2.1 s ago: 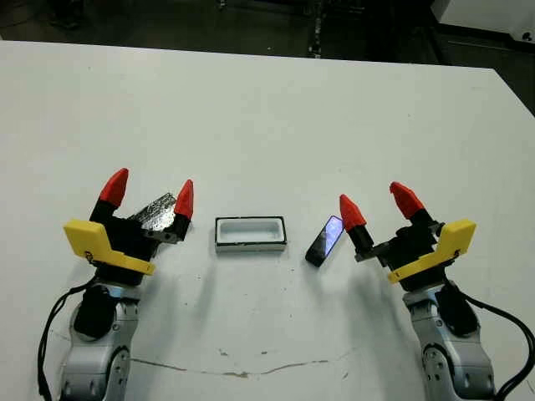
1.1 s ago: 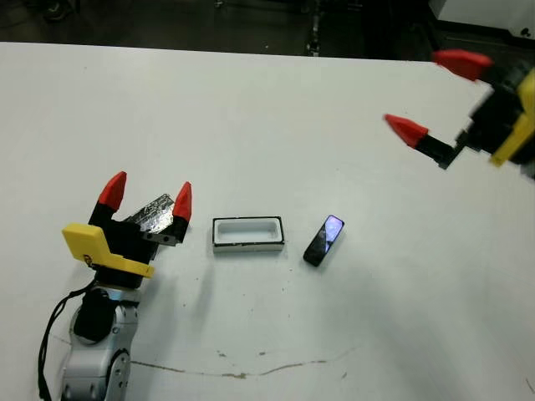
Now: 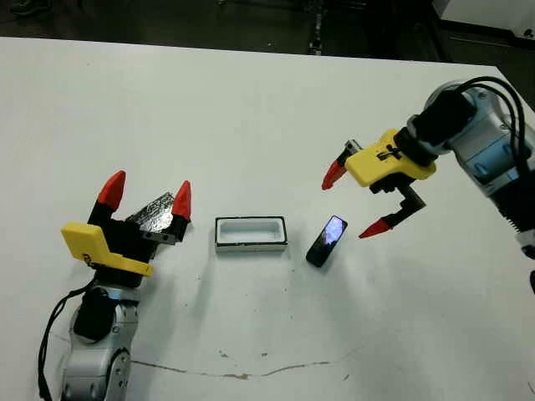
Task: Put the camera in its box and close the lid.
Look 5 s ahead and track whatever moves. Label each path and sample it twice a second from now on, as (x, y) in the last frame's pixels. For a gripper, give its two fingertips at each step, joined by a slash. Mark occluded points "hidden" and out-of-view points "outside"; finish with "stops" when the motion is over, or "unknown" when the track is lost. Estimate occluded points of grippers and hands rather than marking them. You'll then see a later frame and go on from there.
small black camera: (326, 241) (326, 241) (326, 241) (326, 241) (325, 240) (323, 238) (324, 225) (319, 191) (303, 160) (276, 175) (255, 184)
left gripper: (124, 171)/(187, 180) (125, 172)/(188, 182) (126, 173)/(190, 183) (126, 173)/(190, 183) (124, 171)/(189, 182) (121, 167)/(187, 178) (120, 164)/(186, 175) (120, 164)/(186, 175) (118, 164)/(185, 174) (113, 164)/(180, 173) (110, 163)/(176, 172)
right gripper: (359, 237)/(323, 189) (351, 245)/(313, 200) (344, 253)/(304, 212) (344, 256)/(305, 216) (340, 254)/(309, 220) (331, 250)/(313, 227) (327, 237)/(316, 218) (316, 203)/(313, 182) (296, 171)/(302, 150) (270, 187)/(276, 166) (250, 197)/(255, 175)

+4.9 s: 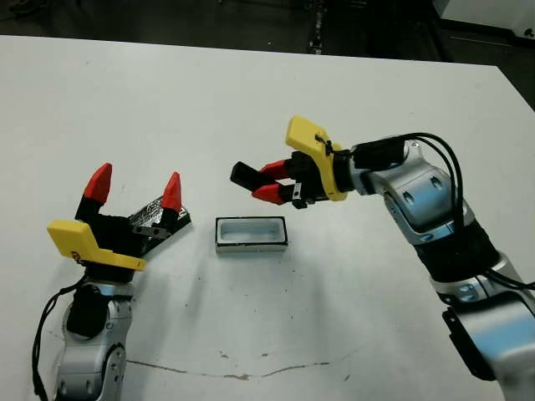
small black camera: (257, 182) (246, 193) (241, 198) (237, 205) (236, 213) (241, 223) (244, 225) (249, 226) (251, 228) stops
right gripper: (252, 195)/(257, 173) (242, 205)/(245, 183) (237, 210)/(240, 188) (234, 217)/(236, 195) (233, 226)/(236, 203) (238, 235)/(240, 212) (242, 237)/(242, 215) (248, 238)/(248, 215) (256, 239)/(254, 207) (264, 239)/(260, 197) (270, 223)/(270, 173)

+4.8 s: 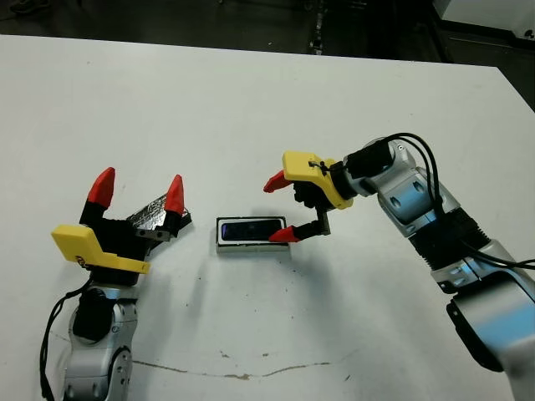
left gripper: (113, 167)/(179, 175) (113, 168)/(179, 175) (114, 168)/(180, 175) (115, 168)/(180, 175) (115, 168)/(181, 175) (116, 168)/(181, 176) (116, 169)/(182, 176) (116, 169)/(182, 176) (110, 157)/(178, 172) (115, 135)/(169, 183) (138, 161)/(171, 210)
right gripper: (268, 240)/(264, 190) (273, 199)/(278, 147) (278, 158)/(293, 103) (267, 192)/(284, 160) (259, 198)/(263, 190) (260, 208)/(263, 201) (260, 218)/(263, 212) (274, 216)/(276, 212) (350, 189)/(355, 185) (372, 200)/(378, 197) (370, 206)/(375, 202)

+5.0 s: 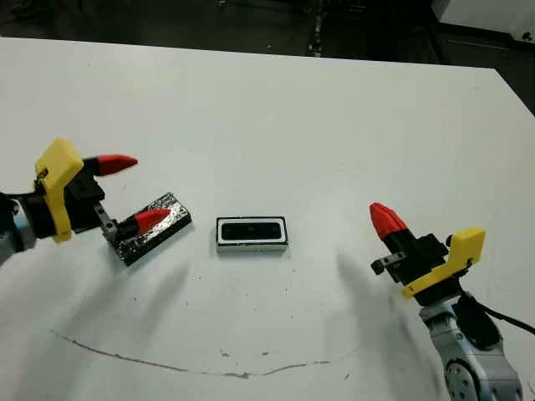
left gripper: (138, 161)/(171, 210) (153, 185)/(186, 224) (149, 185)/(186, 226) (153, 193)/(188, 234) (148, 188)/(185, 231) (153, 196)/(180, 227) (161, 207)/(174, 223) (168, 211)/(170, 216) (167, 187)/(173, 198) (156, 184)/(171, 209) (146, 181)/(170, 220)
right gripper: (370, 206)/(375, 202) (364, 208)/(369, 205) (362, 209)/(367, 205) (361, 209)/(366, 206) (361, 208)/(366, 205) (361, 209)/(366, 206) stops

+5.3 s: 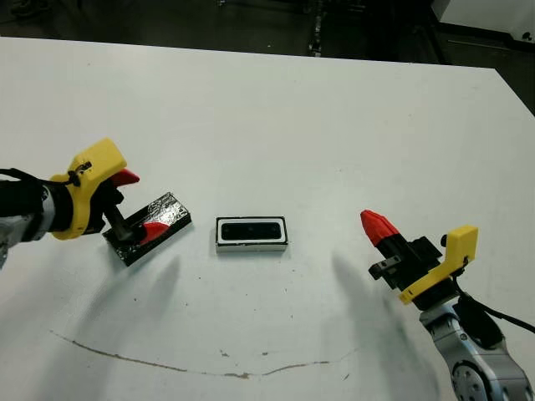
glossy black box lid: (148, 229) (148, 229) (148, 229) (148, 229) (148, 229) (148, 227) (148, 225) (168, 207) (190, 194) (202, 214) (207, 224)
left gripper: (140, 179)/(169, 226) (140, 185)/(168, 231) (140, 190)/(168, 236) (135, 203)/(166, 242) (135, 209)/(168, 242) (137, 209)/(167, 239) (138, 210)/(166, 235) (161, 191)/(186, 220) (186, 176)/(206, 209) (199, 196)/(212, 232) (206, 206)/(213, 243)

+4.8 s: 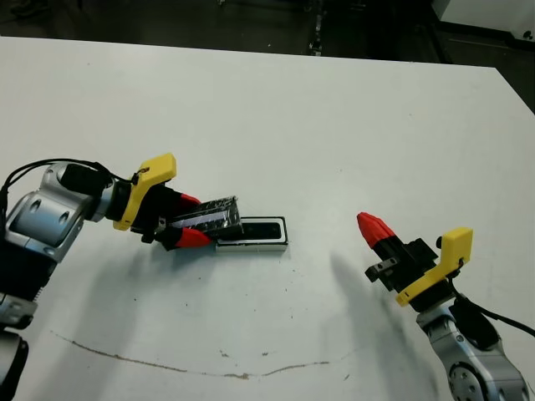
glossy black box lid: (205, 221) (210, 227) (220, 226) (224, 228) (230, 229) (236, 228) (248, 231) (255, 233) stops
left gripper: (202, 204)/(211, 241) (211, 209)/(217, 247) (220, 209)/(227, 245) (226, 212)/(233, 248) (233, 212)/(239, 250) (240, 211)/(248, 249) (266, 212)/(274, 250) (283, 210)/(294, 251) (289, 204)/(302, 251) (278, 180)/(297, 233) (262, 150)/(290, 208)

